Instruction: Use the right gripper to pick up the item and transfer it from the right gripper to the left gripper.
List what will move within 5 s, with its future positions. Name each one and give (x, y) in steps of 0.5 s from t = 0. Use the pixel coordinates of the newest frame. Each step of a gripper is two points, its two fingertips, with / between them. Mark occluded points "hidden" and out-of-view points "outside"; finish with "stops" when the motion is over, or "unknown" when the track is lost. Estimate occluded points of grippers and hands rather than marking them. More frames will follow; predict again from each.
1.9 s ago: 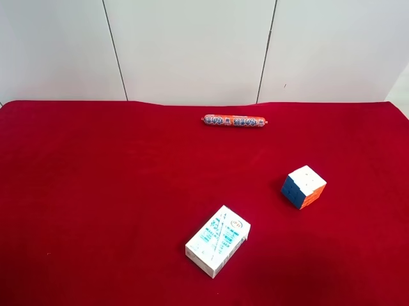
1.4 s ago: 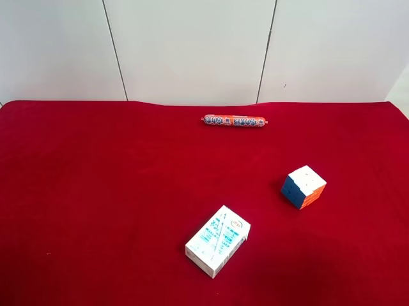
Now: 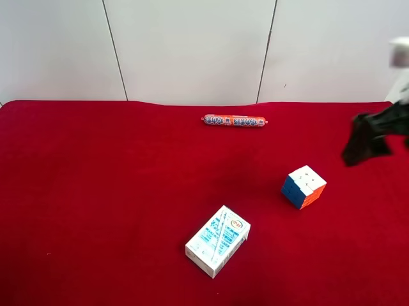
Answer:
Rubik's cube: (304, 187) (304, 187) (304, 187) (304, 187) (303, 187) (307, 165) (250, 177) (199, 196) (181, 208) (170, 209) (159, 203)
left gripper: outside outside outside outside outside outside outside outside outside (100, 187)/(52, 192) (133, 186)/(87, 196)
right gripper: (346, 164)/(408, 147) (304, 176)/(353, 160) (288, 190)/(329, 172) (285, 202)/(324, 183) (292, 199)/(316, 184) (294, 175)/(318, 162) (239, 190)/(260, 171) (190, 212)/(208, 188) (172, 228)/(189, 198) (160, 231)/(177, 199) (150, 226)/(167, 193)

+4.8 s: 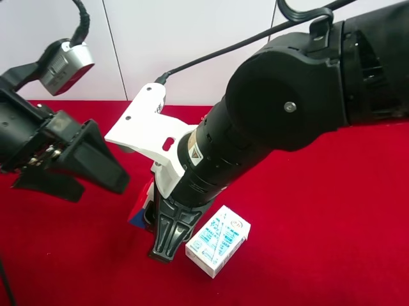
Rubik's cube: (162, 206) (156, 198) (150, 190) (145, 182) (142, 178) (148, 184) stops
left gripper: (125, 186)/(79, 196) (145, 185)/(99, 197) (155, 179)/(111, 190) (156, 174)/(115, 184) (152, 171)/(118, 182) (155, 176)/(123, 187) stops
right gripper: (153, 228)/(169, 196) (146, 222)/(163, 188) (142, 214)/(158, 181) (137, 207)/(152, 173) (134, 205)/(150, 168) (133, 225)/(159, 168) (186, 237)/(219, 160) (285, 263)/(316, 178) (376, 283)/(397, 198) outside outside

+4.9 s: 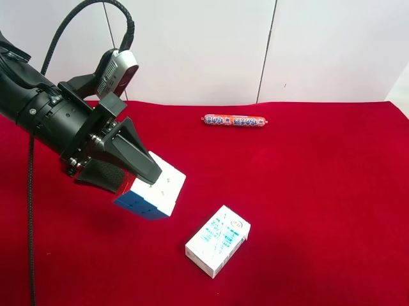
Rubik's cube: (150, 185) (151, 182) (151, 178) (132, 166) (82, 153) (86, 170) (90, 176) stops
left gripper: (157, 178)/(125, 189) (159, 175)/(127, 186) (158, 173)/(128, 181) (140, 165)/(114, 165) (95, 156)/(70, 145) (98, 173)/(73, 162) (107, 165)/(59, 152) (52, 126)/(2, 110) outside outside outside

